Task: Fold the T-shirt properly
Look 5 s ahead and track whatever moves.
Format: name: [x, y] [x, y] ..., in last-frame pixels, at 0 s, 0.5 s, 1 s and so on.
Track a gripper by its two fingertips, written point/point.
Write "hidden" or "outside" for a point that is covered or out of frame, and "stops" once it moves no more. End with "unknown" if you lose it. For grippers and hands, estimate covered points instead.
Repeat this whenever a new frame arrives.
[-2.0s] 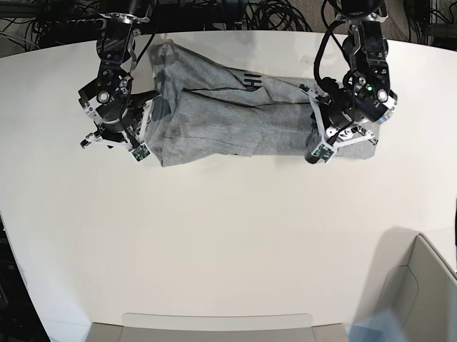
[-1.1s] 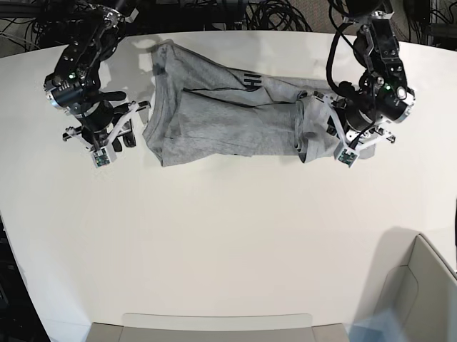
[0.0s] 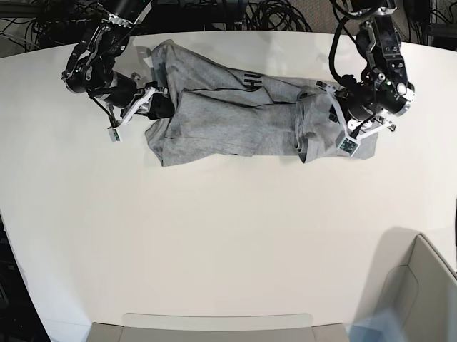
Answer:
grey T-shirt with black lettering: [250, 114] [263, 115] [252, 125] [247, 132] [268, 130] [281, 131] [285, 133] [282, 131] stops
robot's left gripper: [338, 115]/[332, 110] [340, 111]/[334, 107] [353, 116]/[346, 112] [381, 116]/[374, 114] [395, 96]/[389, 95] [395, 94]/[389, 92] [393, 94]/[387, 92] [393, 93]/[387, 92] [391, 96]/[385, 95] [362, 133]/[353, 129] [344, 144]/[331, 139]
robot's right gripper: [170, 111]/[162, 111] [200, 113]/[193, 114] [182, 135]/[181, 136] [147, 160]/[146, 161] [228, 159]/[226, 159] [278, 145]/[277, 146] [304, 136]/[303, 137] [336, 118]/[325, 136] [331, 166]/[316, 181] [232, 158]/[218, 165] [208, 139]/[195, 145]

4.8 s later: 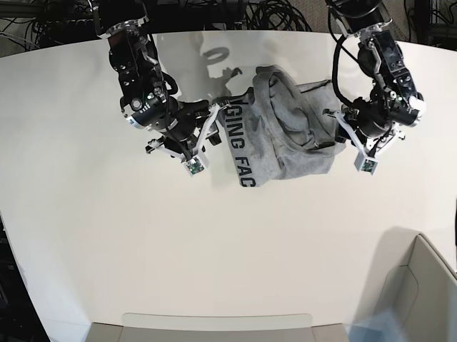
grey T-shirt with black lettering: [281, 129] [281, 129] [281, 130] [287, 135] [292, 140] [293, 143] [291, 144] [290, 145] [290, 145] [290, 145] [296, 145]
robot's left gripper: [350, 136]/[337, 130] [338, 147]/[326, 143] [329, 146]/[328, 146] [347, 185]/[345, 185] [371, 173]/[352, 167] [371, 129]/[352, 124] [340, 118]/[321, 111] [329, 119]/[309, 110] [314, 107]/[296, 98] [300, 108]/[292, 103] [325, 109]/[324, 109]
robot's right gripper: [213, 143]/[200, 149] [208, 139]/[195, 145] [208, 139]/[195, 145] [208, 139]/[195, 145] [208, 139]/[195, 145] [208, 140]/[195, 146] [205, 134]/[192, 140] stops

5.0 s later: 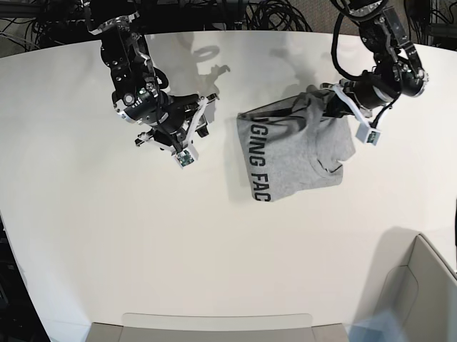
grey T-shirt with black lettering: [296, 145] [311, 138] [310, 138] [310, 138] [310, 138] [310, 138] [313, 139] [313, 158] [312, 167] [310, 174] [311, 180]
robot's left gripper: [325, 109]/[324, 109] [352, 106]/[351, 106] [386, 116]/[378, 115] [339, 130]/[338, 129] [354, 123]/[353, 123] [325, 111]/[324, 111] [336, 107]/[336, 107] [345, 140]/[345, 140] [336, 192]/[336, 192] [299, 168]/[299, 167] [297, 140]/[297, 140]
robot's right gripper: [201, 135]/[188, 141] [201, 135]/[188, 141] [201, 152]/[193, 156] [233, 174]/[233, 174] [234, 172]/[234, 172] [237, 195]/[237, 195] [245, 161]/[244, 161] [260, 141]/[260, 141] [257, 110]/[256, 110] [185, 136]/[185, 136] [180, 129]/[180, 129]

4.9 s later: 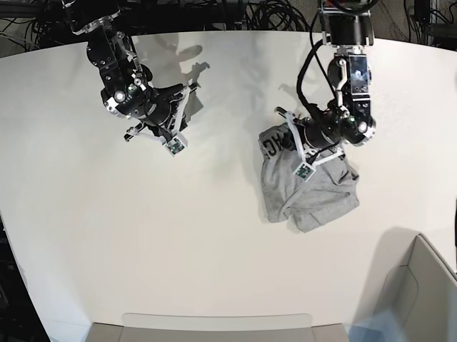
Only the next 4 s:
grey T-shirt with black lettering: [308, 179] [322, 187] [335, 195] [341, 198] stops
robot's left gripper: [287, 138]/[287, 137] [341, 151]/[340, 150] [372, 178]/[371, 178] [360, 143]/[360, 143] [369, 80]/[369, 80] [365, 37]/[364, 37] outside outside outside
robot's right gripper: [179, 128]/[179, 128] [180, 128]/[180, 128] [183, 130]/[182, 130] [169, 112]/[169, 112] [168, 53]/[167, 53] [126, 19]/[126, 19] outside outside outside

